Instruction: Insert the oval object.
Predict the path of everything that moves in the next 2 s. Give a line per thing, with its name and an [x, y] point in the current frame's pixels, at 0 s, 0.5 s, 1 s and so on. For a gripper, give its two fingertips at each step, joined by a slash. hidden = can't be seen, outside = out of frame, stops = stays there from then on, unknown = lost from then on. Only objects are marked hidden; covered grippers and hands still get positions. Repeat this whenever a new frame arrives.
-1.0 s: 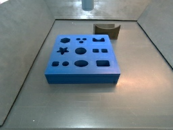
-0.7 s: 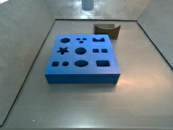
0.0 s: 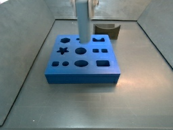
gray-blue oval peg: [84, 21] [82, 38] [80, 44] [80, 48] [81, 50]
robot gripper: [77, 16]/[91, 18] [77, 32]/[88, 38] [78, 37]/[85, 45] [78, 41]/[81, 50] [79, 43]/[81, 52]

